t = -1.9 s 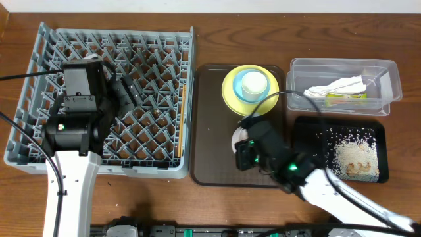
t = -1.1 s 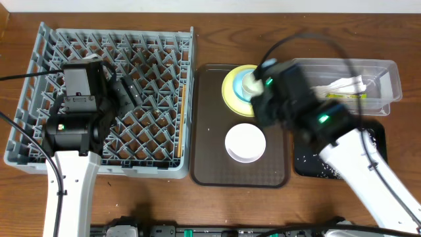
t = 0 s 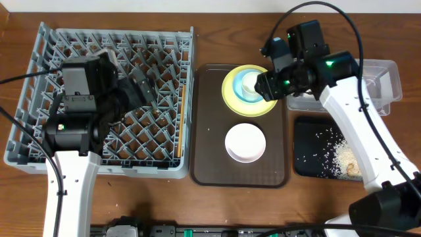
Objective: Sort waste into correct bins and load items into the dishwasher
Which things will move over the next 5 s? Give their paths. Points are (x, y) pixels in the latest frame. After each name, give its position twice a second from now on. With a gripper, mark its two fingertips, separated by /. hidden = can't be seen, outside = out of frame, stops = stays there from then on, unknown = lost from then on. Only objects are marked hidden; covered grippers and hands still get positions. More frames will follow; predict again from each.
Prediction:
white cup: (254, 85) hidden hidden (266, 48) (247, 63) (220, 83) (208, 91) (208, 90) (203, 83) (130, 72) (112, 122)
robot's left gripper: (125, 93)/(155, 80) (126, 104)/(156, 90) (126, 104)/(156, 90) (156, 84)/(181, 79) (188, 80)/(195, 97) (191, 80)/(195, 102) (207, 88)/(204, 120) (205, 90)/(205, 110) (195, 80)/(197, 99) (123, 83)/(131, 76) (103, 131)/(119, 115)
robot's right gripper: (255, 88)/(272, 81) (241, 93)/(251, 86) (246, 93)/(246, 93) (265, 56)/(265, 56) (258, 76)/(258, 76) (234, 98)/(234, 98) (224, 106)/(224, 106) (223, 105)/(223, 104) (234, 102)/(228, 81) (280, 69)/(279, 55) (289, 67)/(302, 63)

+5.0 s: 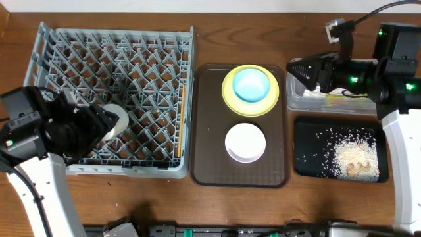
white cup: (112, 122) (125, 123) (135, 124) (137, 125) (138, 125) (137, 124) (138, 123) (139, 125) stops
robot's left gripper: (103, 131)/(119, 115) (116, 128)/(135, 116) (126, 131)/(145, 119) (128, 132)/(146, 120) (131, 131)/(150, 121) (130, 131)/(150, 120) (129, 129)/(149, 118) (133, 129)/(153, 119) (131, 132)/(151, 122) stops
robot's right gripper: (289, 67)/(302, 63) (303, 78)/(321, 77) (305, 79)/(324, 78) stops

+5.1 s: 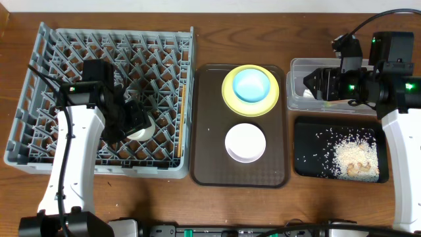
white cup: (140, 127) (147, 134) stops
pinkish white bowl: (245, 142) (245, 142) (245, 142) (245, 142) (245, 142) hidden hidden hidden (188, 50) (176, 53) (176, 61)
robot's left gripper: (130, 133)/(151, 122) (129, 132)/(152, 121) (179, 120)/(201, 120) (248, 138)/(269, 148) (250, 144)/(267, 152) (260, 151)/(271, 157) (264, 154)/(266, 155) (263, 141)/(264, 141) (223, 75)/(224, 75) (170, 38)/(170, 37) (172, 51)/(172, 50)

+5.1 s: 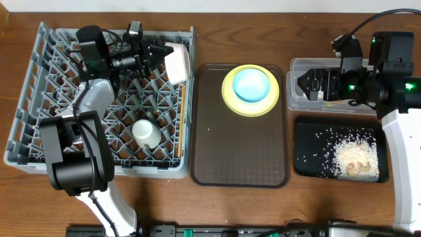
pinkish white bowl: (177, 63) (173, 69) (169, 74) stops
light blue bowl: (251, 86) (251, 86) (251, 86) (251, 86) (251, 86) (251, 86) (251, 86) (250, 87) (249, 89) (245, 92) (200, 82)
robot's left gripper: (173, 51)/(172, 50) (170, 56)/(170, 54) (152, 60)/(147, 44) (141, 55)/(135, 39) (158, 37)/(157, 20) (235, 84)/(260, 87) (251, 88)/(272, 96) (260, 91)/(278, 101) (260, 96)/(269, 101) (263, 97)/(265, 98) (236, 60)/(237, 60)

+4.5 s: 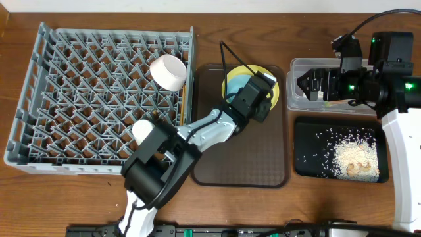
light blue bowl: (245, 92) (200, 82) (156, 72) (156, 88) (153, 97) (148, 102) stops
yellow plate: (250, 91) (250, 91) (250, 91) (250, 91) (250, 91) (250, 91) (250, 91) (250, 91) (250, 91) (248, 93) (240, 104)
robot's left gripper: (263, 97)/(265, 98) (236, 60)/(237, 60) (153, 60)/(153, 60) (151, 74)/(151, 73) (142, 79)/(141, 76) (118, 78)/(114, 63) (146, 86)/(150, 84) (122, 94)/(127, 91) (187, 77)/(202, 76) (244, 100)/(246, 100) (221, 120)/(222, 121)

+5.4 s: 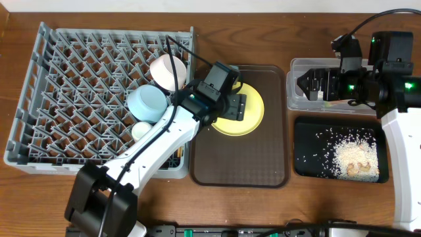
yellow plate: (236, 109) (236, 107) (236, 105) (223, 97) (174, 75) (172, 95) (171, 108) (170, 113) (163, 120) stops
robot's left gripper: (222, 101)/(246, 106) (263, 116)/(278, 123) (261, 120)/(264, 121) (269, 93)/(270, 93) (174, 59)/(175, 58) (167, 74)/(167, 73) (168, 87)/(168, 87) (170, 91)/(170, 90) (154, 96)/(159, 87) (117, 82)/(131, 69) (100, 92)/(120, 76)

